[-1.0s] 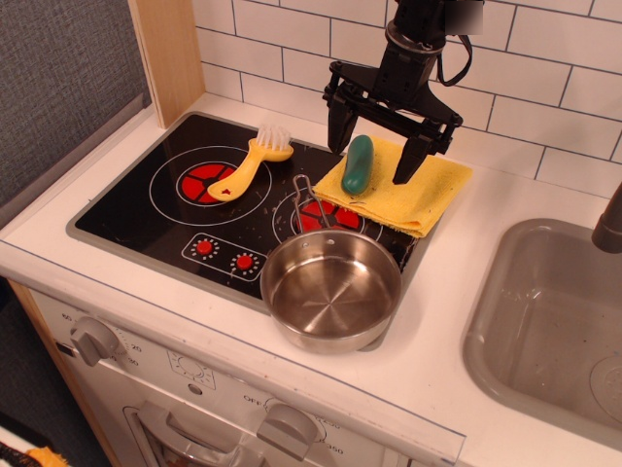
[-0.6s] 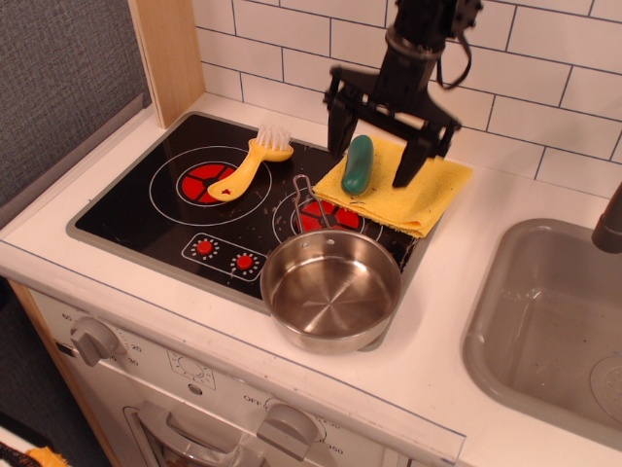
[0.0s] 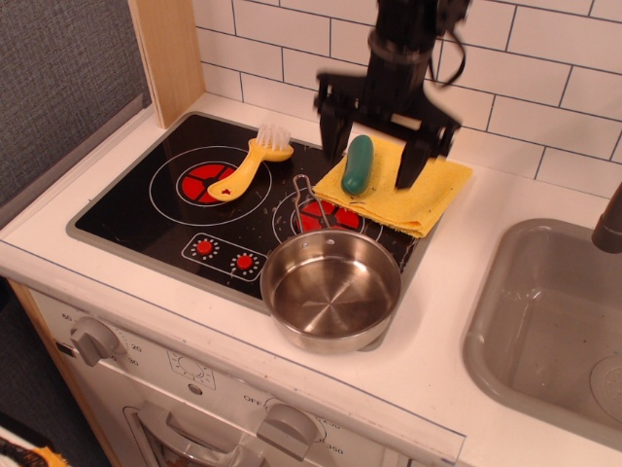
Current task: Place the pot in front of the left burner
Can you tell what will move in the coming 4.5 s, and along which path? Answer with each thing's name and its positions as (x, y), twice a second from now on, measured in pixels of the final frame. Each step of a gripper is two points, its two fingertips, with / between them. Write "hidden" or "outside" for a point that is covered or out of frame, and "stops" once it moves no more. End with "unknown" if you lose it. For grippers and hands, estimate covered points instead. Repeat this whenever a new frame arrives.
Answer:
silver metal pot: (330, 287) (330, 287) (330, 287) (323, 293) (309, 303) (294, 291) (235, 239) (154, 206) (131, 199) (130, 201)
black robot gripper: (332, 161)/(402, 188) (350, 219)/(428, 258) (332, 321)/(404, 374) (349, 336)/(379, 359) (348, 347)/(366, 363) (338, 332)/(354, 347) (289, 262)/(304, 273) (202, 227)/(219, 234) (175, 223)/(192, 231) (167, 208)/(213, 220)

